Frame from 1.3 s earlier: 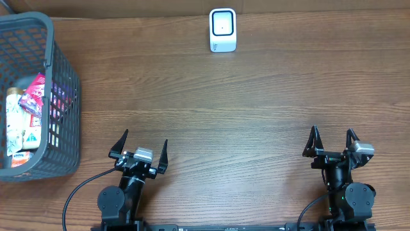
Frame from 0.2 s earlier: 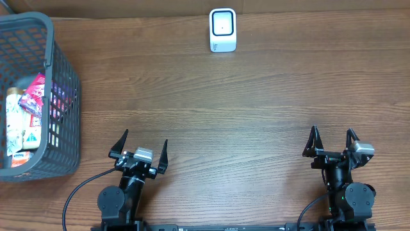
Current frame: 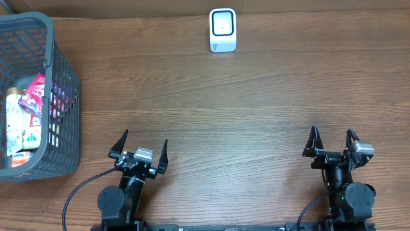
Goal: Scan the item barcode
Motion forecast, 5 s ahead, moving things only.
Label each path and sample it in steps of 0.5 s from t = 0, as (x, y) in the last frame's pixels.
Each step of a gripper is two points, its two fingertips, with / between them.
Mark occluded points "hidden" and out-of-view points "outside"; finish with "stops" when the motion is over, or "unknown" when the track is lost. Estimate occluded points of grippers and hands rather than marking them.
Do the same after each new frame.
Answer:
robot's left gripper: (129, 131)/(163, 140) (129, 131)/(163, 140) (132, 132)/(166, 139) (122, 132)/(155, 133) (86, 84)/(127, 78) (21, 66)/(71, 52) outside/(3, 64) outside/(12, 81) (13, 115)/(32, 93) (28, 111)/(41, 97) (35, 104)/(35, 104)
robot's right gripper: (313, 127)/(347, 130) (313, 127)/(347, 130) (313, 127)/(347, 130) (313, 127)/(347, 130) (309, 129)/(342, 132) (305, 130)/(337, 132) (302, 131)/(334, 132) stops

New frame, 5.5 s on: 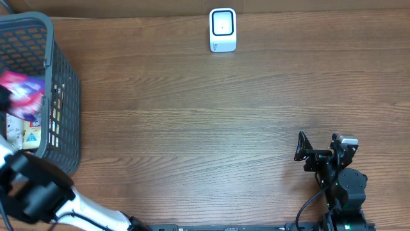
pink and purple packet: (22, 95) (41, 74) (112, 85) (207, 111) (208, 132) stops
robot's left gripper: (6, 101)/(6, 101) outside (112, 66)/(112, 66) (195, 107)/(195, 107) (181, 122)/(208, 123) (93, 44)/(137, 37) outside outside/(4, 87) outside/(21, 105) outside/(30, 123) (3, 141)/(29, 131)

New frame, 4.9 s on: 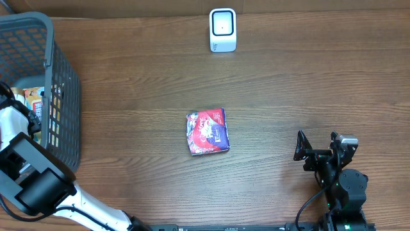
white tube with gold cap: (16, 121) (16, 122) hidden hidden hidden hidden hidden hidden hidden (37, 100) (26, 76)
yellow snack bag: (40, 118) (41, 117) (43, 115) (46, 112) (47, 111) (48, 109) (48, 108) (49, 106) (48, 106) stops
robot's left gripper: (2, 140)/(30, 129) (14, 137)/(20, 135) (21, 137)/(21, 137) (18, 81)/(18, 81) (12, 82)/(12, 82) outside/(24, 83) (35, 126)/(61, 108) (64, 133)/(76, 125) (70, 127)/(71, 127) (38, 93)/(38, 93) (37, 71)/(37, 71)

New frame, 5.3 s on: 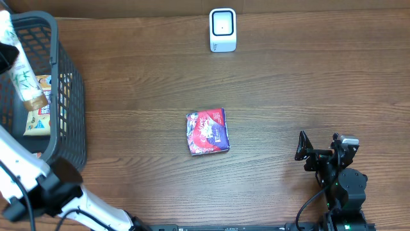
white tube with gold cap: (19, 60) (51, 50) (114, 44) (164, 68) (167, 119) (155, 130) (158, 130) (170, 131) stops
robot's left gripper: (15, 54)/(15, 54) (33, 48)/(33, 48) (127, 33)/(127, 33) (174, 69)/(174, 69) (162, 116)/(163, 116) (152, 122)/(154, 121) (157, 108)/(186, 110) (92, 57)/(133, 45) outside/(24, 73) (1, 96)/(38, 78) (21, 103)/(55, 93)

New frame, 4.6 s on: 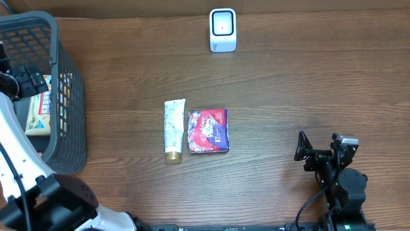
yellow snack bag: (45, 106) (46, 106) (46, 105) (47, 104) (50, 103) (51, 102) (51, 102) (51, 102) (49, 102) (19, 60) (73, 51)
robot's left gripper: (2, 96)/(40, 82) (30, 107)/(61, 98) (40, 121)/(69, 114) (53, 116)/(53, 116) (58, 103)/(58, 103) (29, 93)/(57, 80) (42, 105)/(69, 94) (47, 110)/(71, 101) (58, 109)/(58, 109) (21, 60)/(21, 60) (61, 47)/(62, 47)

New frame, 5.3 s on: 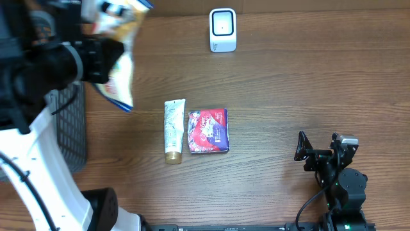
yellow snack bag: (119, 51) (188, 56) (217, 116) (243, 125) (253, 127) (258, 126) stops
robot's left gripper: (125, 49)/(125, 49) (190, 67)/(190, 67) (215, 120)/(216, 120) (241, 131)/(242, 132) (230, 122)/(252, 136) (184, 62)/(219, 74) outside outside/(9, 115) (20, 160)/(51, 141) (7, 156)/(43, 146) (6, 153)/(42, 145)

